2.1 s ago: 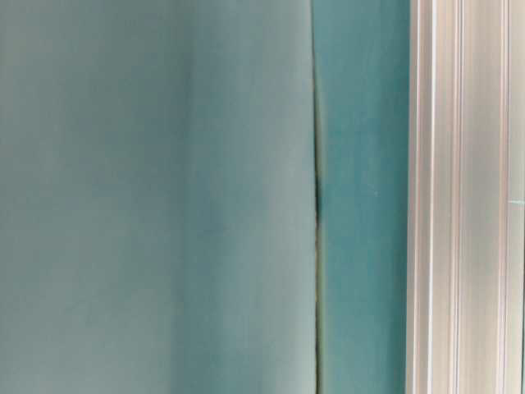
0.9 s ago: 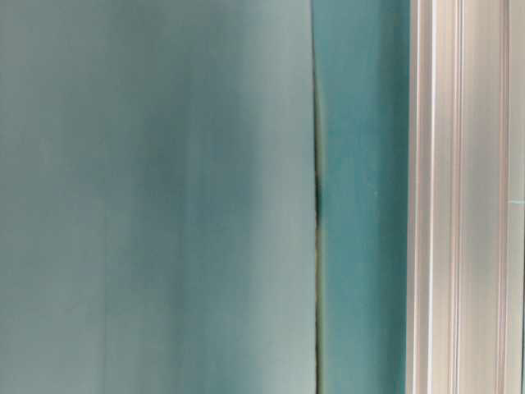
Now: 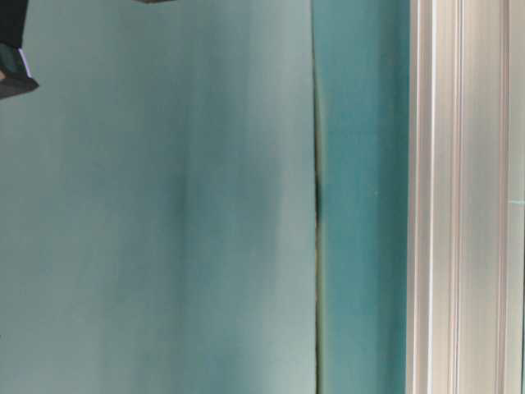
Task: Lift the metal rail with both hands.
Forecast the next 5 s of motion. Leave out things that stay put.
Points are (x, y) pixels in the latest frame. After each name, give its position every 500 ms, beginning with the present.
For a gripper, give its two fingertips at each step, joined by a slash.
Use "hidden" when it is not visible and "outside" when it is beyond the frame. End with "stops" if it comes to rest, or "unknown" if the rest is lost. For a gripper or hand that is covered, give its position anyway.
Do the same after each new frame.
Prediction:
silver metal rail: (466, 199) (466, 199) (466, 199) (466, 199) (466, 199) (466, 199) (466, 199) (466, 199) (466, 199) (408, 199) (276, 199)
right gripper: outside (279, 6)/(281, 0) (297, 5)/(299, 0) outside outside outside outside outside outside outside outside

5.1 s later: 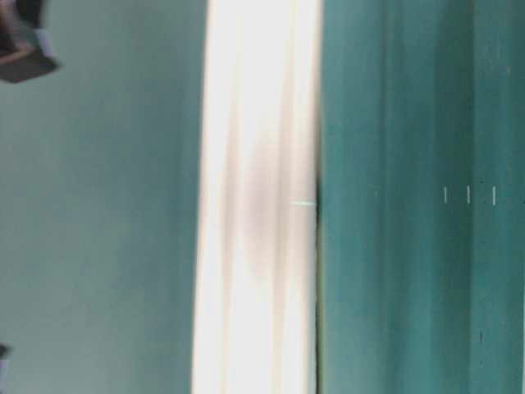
silver metal rail: (257, 199) (92, 199) hidden hidden hidden (4, 205) (85, 202) (206, 200) (324, 202) (406, 199) (442, 199)

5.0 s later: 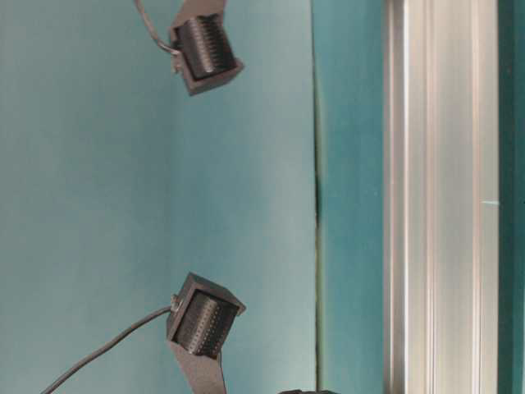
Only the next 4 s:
silver metal rail: (441, 199) (453, 199) (464, 199) (466, 199) (466, 199) (465, 195) stops

